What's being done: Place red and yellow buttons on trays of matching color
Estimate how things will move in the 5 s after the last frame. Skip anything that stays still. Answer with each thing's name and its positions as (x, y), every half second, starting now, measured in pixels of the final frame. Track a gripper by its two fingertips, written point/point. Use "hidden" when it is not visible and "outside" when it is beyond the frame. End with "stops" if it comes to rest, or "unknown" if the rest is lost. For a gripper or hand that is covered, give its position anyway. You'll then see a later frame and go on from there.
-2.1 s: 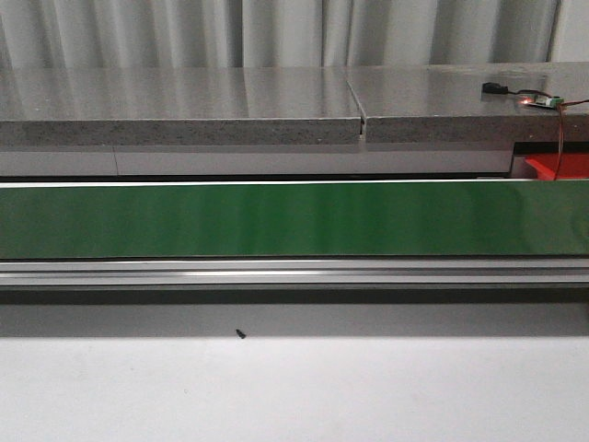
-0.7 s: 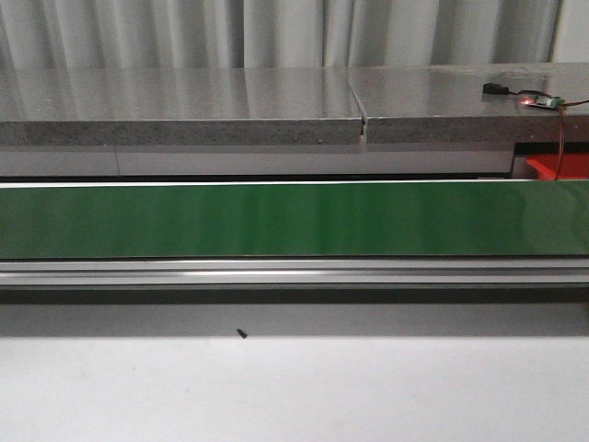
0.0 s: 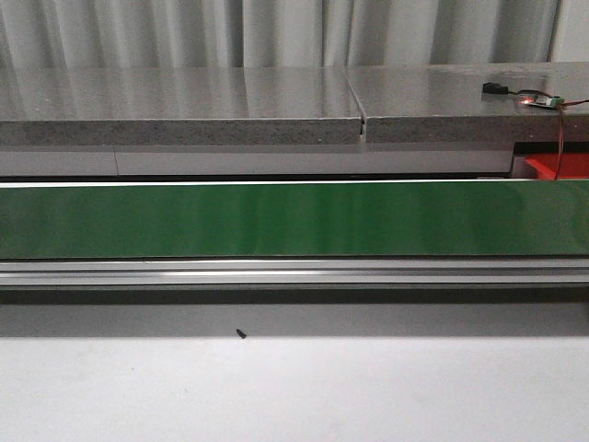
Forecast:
red push button: hidden hidden hidden (2, 206) (8, 198) (14, 191) (25, 187) (38, 186) (56, 186) (74, 186) (91, 185)

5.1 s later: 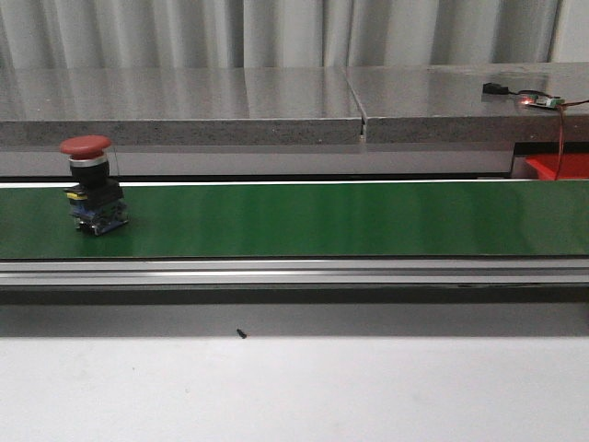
red push button: (94, 185) (112, 185) (129, 185) (148, 185) (164, 184) (181, 184) (212, 161) (349, 108) (498, 69) hidden hidden
yellow push button: hidden hidden hidden hidden hidden (4, 203) (8, 197) (17, 193) (28, 192) (43, 192) (59, 191)
robot's right gripper: outside outside (538, 15)/(570, 16) (377, 56)/(421, 52) (226, 118)/(287, 104) (162, 184)/(218, 167) (169, 187)/(202, 177) (314, 94)/(343, 90) (569, 70)/outside outside outside

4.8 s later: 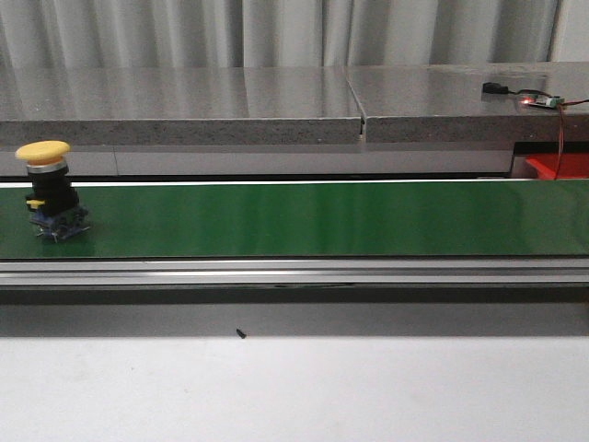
yellow push button: (52, 192) (70, 191) (87, 191) (105, 191) (122, 191) (138, 191) (156, 190) (161, 191) (208, 145) (421, 105) (549, 81)
robot's right gripper: outside outside outside (579, 97)/outside (392, 121)/(443, 117) (243, 228)/(294, 204) (122, 193)/(182, 178) (123, 213)/(165, 202) (170, 167)/(210, 160) (372, 98)/(408, 97) outside

